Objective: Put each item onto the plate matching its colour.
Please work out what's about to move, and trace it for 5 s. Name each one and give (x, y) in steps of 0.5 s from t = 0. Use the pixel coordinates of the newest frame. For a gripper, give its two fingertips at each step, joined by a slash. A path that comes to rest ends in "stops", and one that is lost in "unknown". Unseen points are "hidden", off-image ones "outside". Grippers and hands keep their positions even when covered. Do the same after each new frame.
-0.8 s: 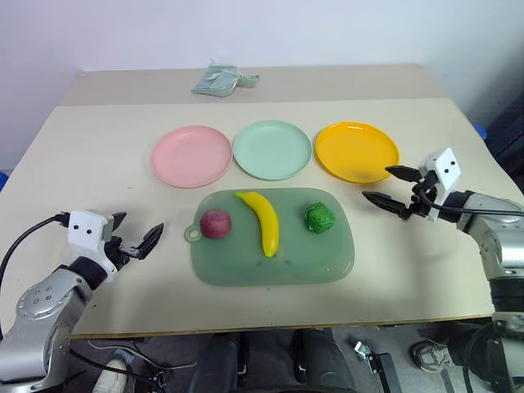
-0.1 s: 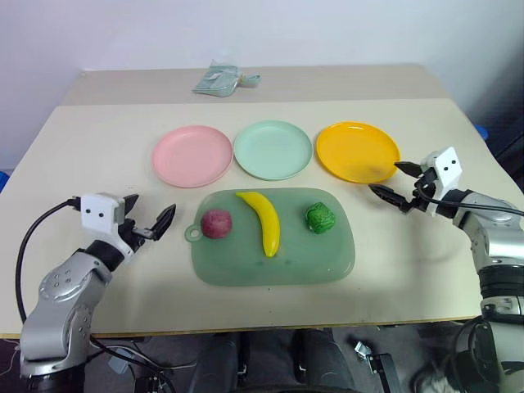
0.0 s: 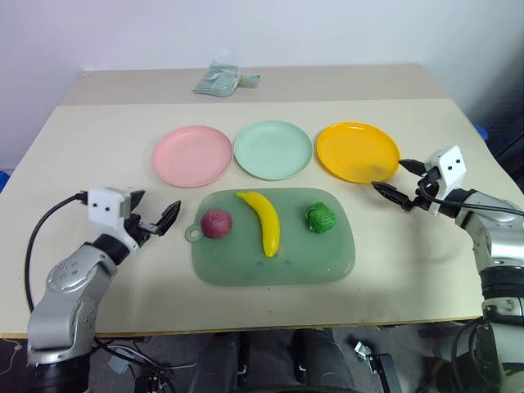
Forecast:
dark red round fruit: (215, 223) (218, 223) (220, 223) (195, 166) (185, 153) (184, 153) (182, 154) (181, 155) (179, 155) (175, 156) (172, 157)
yellow banana: (265, 219) (268, 219) (270, 219) (272, 219) (272, 219) (272, 219) (270, 219) (269, 219) (267, 215) (300, 178) (355, 137)
left gripper: (181, 200)/(145, 191) (204, 220)/(180, 200) (228, 241)/(215, 210) (204, 174)/(188, 157) (201, 156)/(180, 143) (187, 165)/(158, 145) (207, 213)/(182, 185) (215, 242)/(193, 211) (211, 244)/(188, 215) (216, 240)/(192, 211) (229, 240)/(206, 209)
right gripper: (371, 182)/(398, 161) (345, 214)/(366, 184) (319, 246)/(335, 207) (308, 234)/(325, 196) (302, 224)/(321, 188) (298, 213)/(319, 181) (285, 216)/(305, 184) (267, 217)/(283, 190) (254, 212)/(266, 192) (289, 174)/(299, 161) (343, 127)/(359, 116)

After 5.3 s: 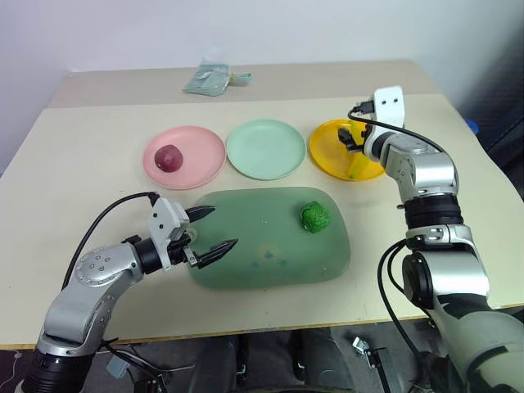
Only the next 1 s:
green toy cabbage: (315, 216) (319, 217) (308, 196)
right gripper: (340, 129)/(363, 120) (306, 224)/(319, 192) (296, 203)/(309, 184)

